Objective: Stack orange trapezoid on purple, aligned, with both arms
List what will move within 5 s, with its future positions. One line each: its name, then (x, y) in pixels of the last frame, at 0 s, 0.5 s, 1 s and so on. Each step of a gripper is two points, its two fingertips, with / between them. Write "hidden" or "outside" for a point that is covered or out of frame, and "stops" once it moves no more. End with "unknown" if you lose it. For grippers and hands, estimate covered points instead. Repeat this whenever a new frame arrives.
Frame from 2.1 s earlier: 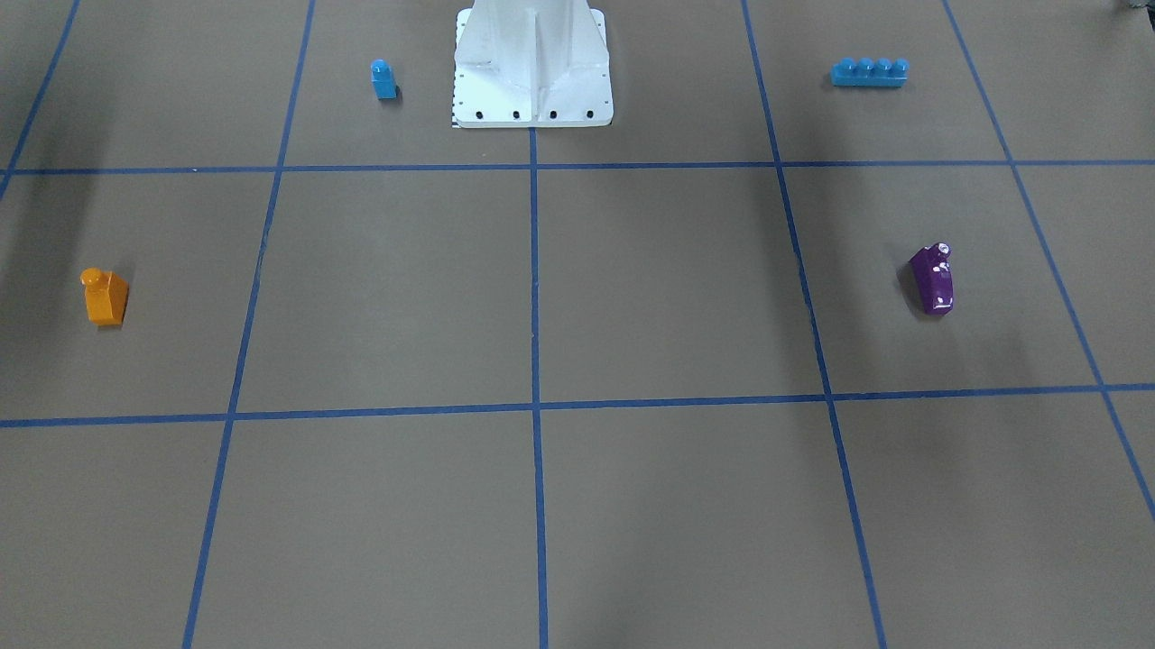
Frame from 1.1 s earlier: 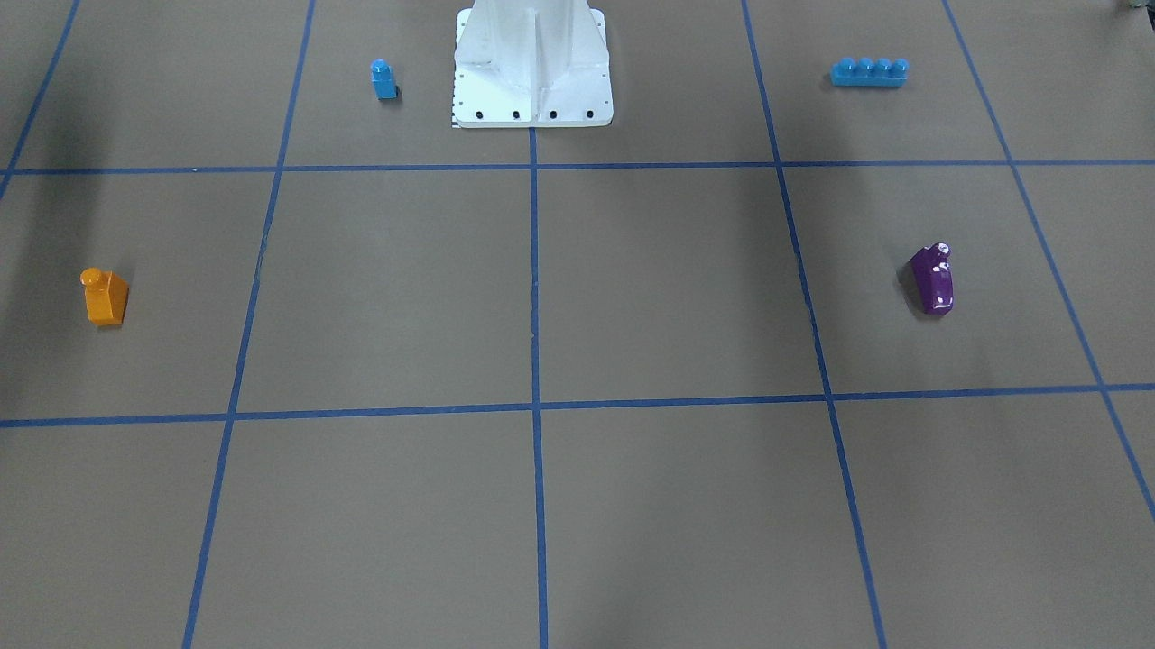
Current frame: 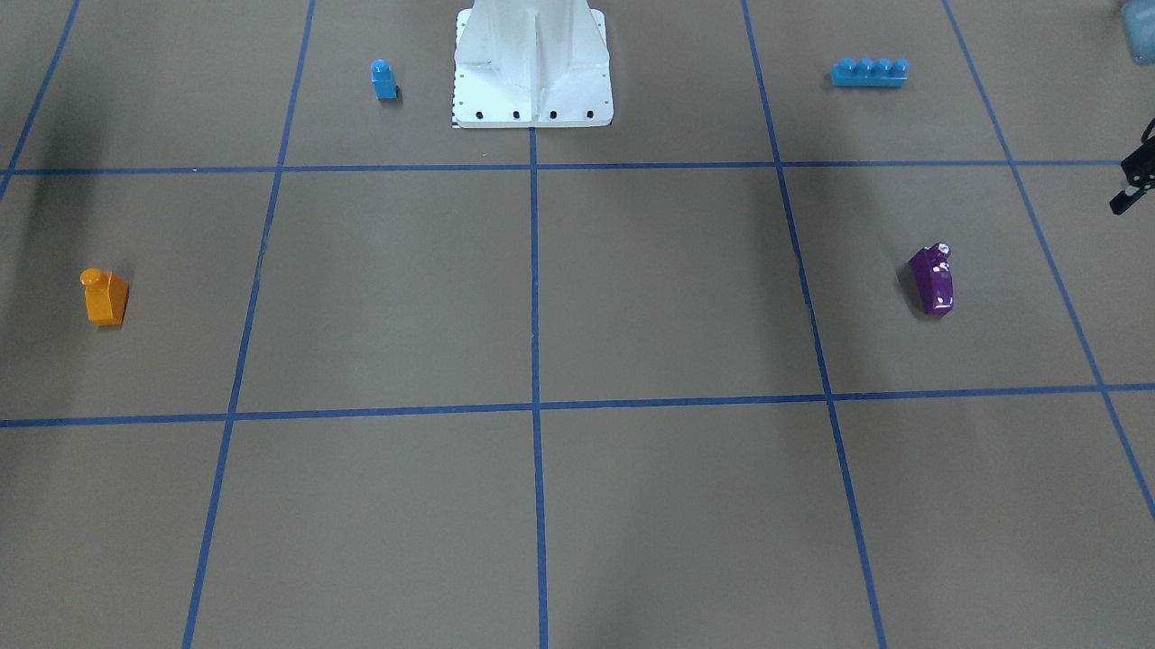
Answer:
purple trapezoid block: (931, 279) (931, 279) (931, 279) (931, 279) (930, 279) (927, 278) (883, 281) (779, 283) (619, 276) (549, 283) (534, 288)
robot's left gripper: outside/(1116, 213) (1080, 258)/(1016, 247) (1012, 269)/(951, 264) (979, 269)/(921, 265) (959, 272)/(918, 268) (946, 272)/(923, 270) (913, 266)/(891, 263) (788, 270)/(764, 269) (597, 258)/(573, 258) (548, 272)/(524, 272) (546, 277)/(523, 277)

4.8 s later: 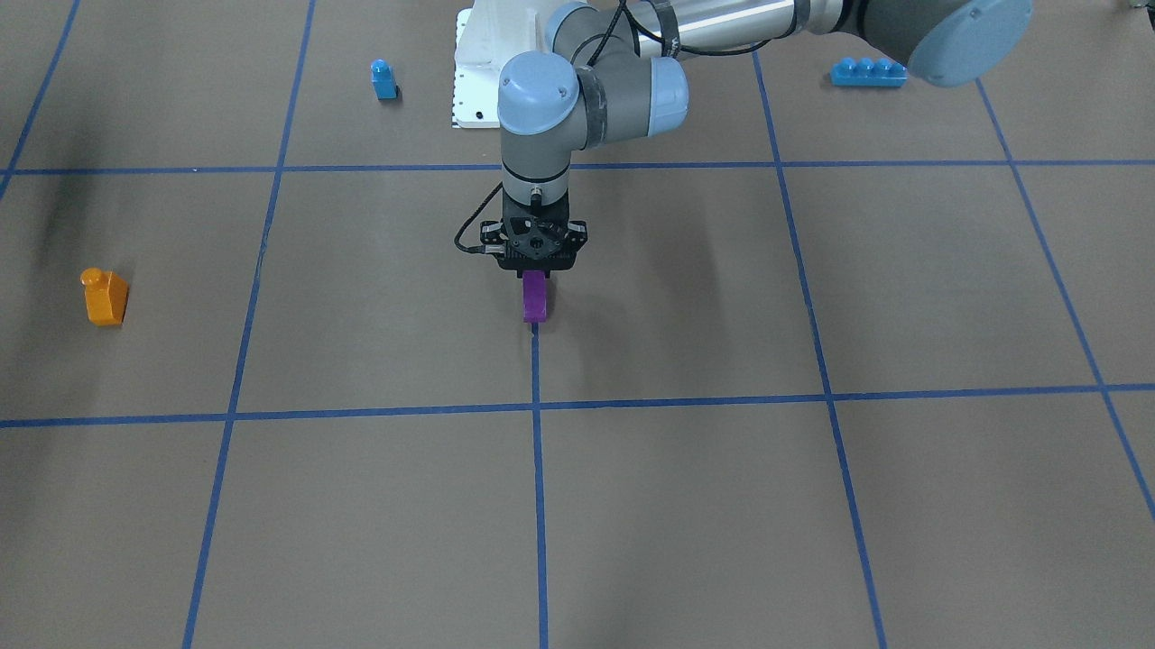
orange trapezoid block: (105, 297) (105, 297) (105, 297) (105, 297) (105, 297) (105, 297) (105, 297) (105, 297) (105, 297) (106, 297) (149, 299)
robot's left gripper: (546, 277)/(523, 277) (547, 278)/(524, 278) (547, 279)/(525, 278) (548, 278)/(523, 278) (557, 275)/(510, 274) (601, 255)/(536, 244) (789, 223)/(719, 201) (857, 228)/(783, 205) stops
robot's right gripper: outside outside outside outside outside outside (31, 249)/outside (108, 275)/(39, 283) (144, 296)/(86, 303) (135, 294)/(91, 300) (141, 286)/(117, 290)

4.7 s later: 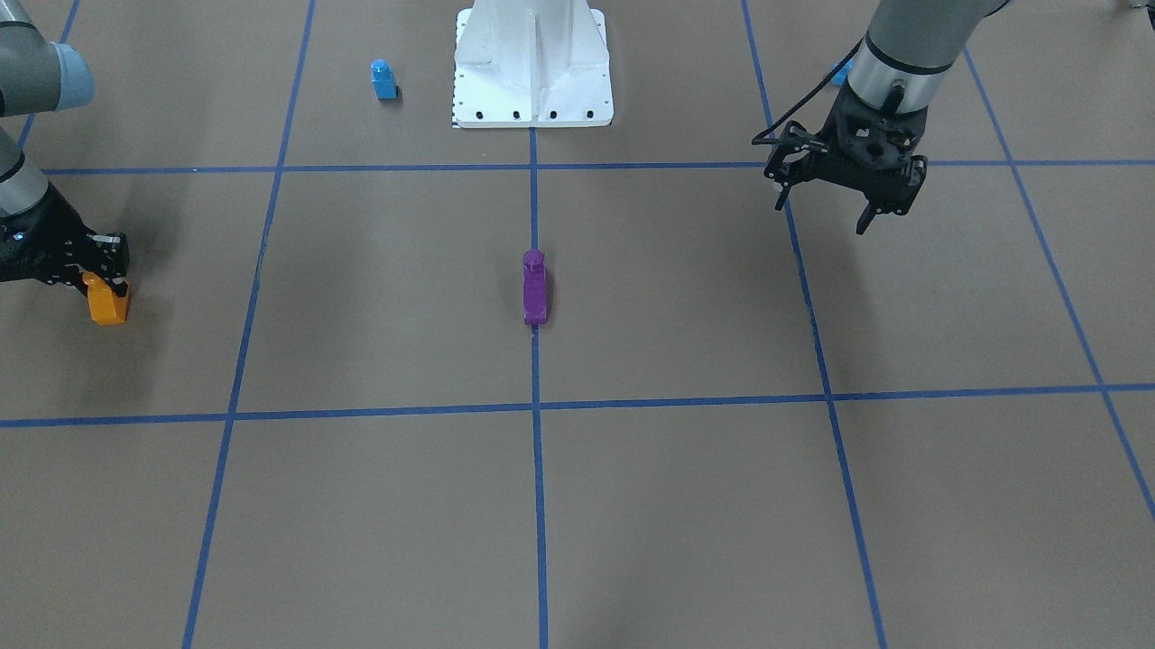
orange trapezoid block: (106, 297) (169, 299) (241, 298) (376, 270) (476, 250) (520, 247) (529, 257) stops
robot's left gripper: (855, 232)/(781, 210) (875, 228)/(801, 212) (989, 224)/(912, 210) (1103, 209)/(1024, 189) stops
robot's right gripper: (129, 293)/(97, 296) (159, 287)/(134, 291) (263, 293)/(236, 297) (427, 250)/(402, 252) (513, 234)/(488, 236) (549, 251)/(525, 251) stops

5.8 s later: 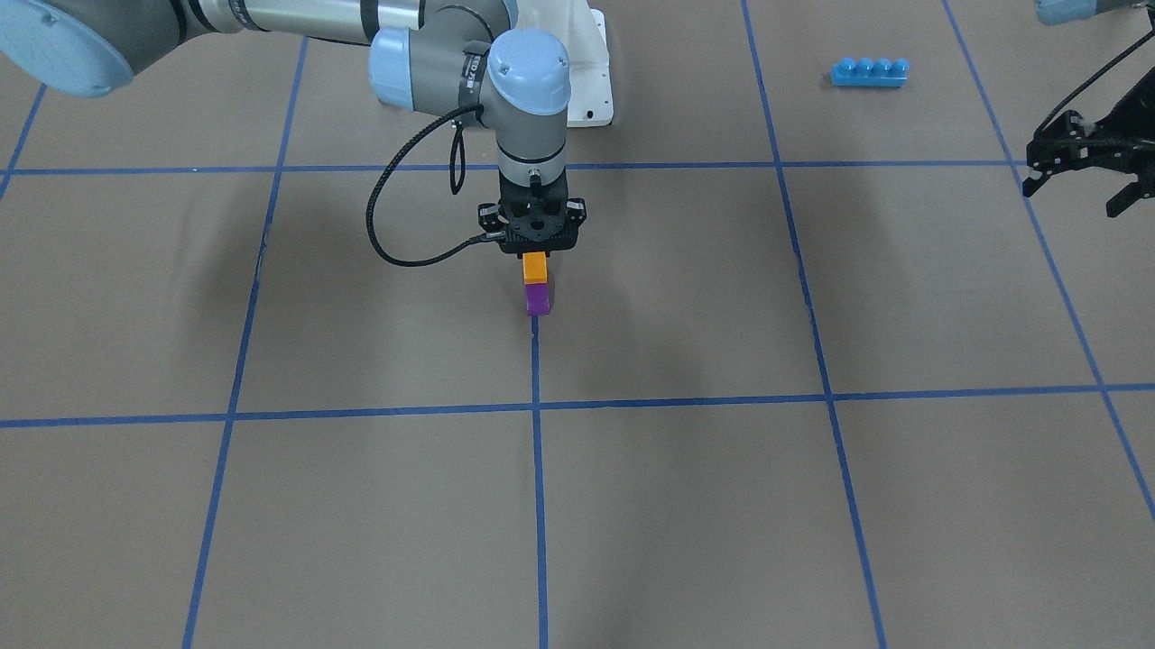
robot's left gripper: (1106, 213)/(1028, 194) (1107, 213)/(1029, 194) (1106, 213)/(1028, 194) (1106, 216)/(1029, 197) (1118, 223)/(1041, 207) outside/(1120, 210) outside outside outside outside outside
robot's right gripper: (545, 255)/(523, 256) (544, 255)/(521, 257) (554, 254)/(514, 258) (559, 242)/(495, 249) (443, 244)/(368, 255) (206, 286)/(117, 306) outside outside outside outside outside

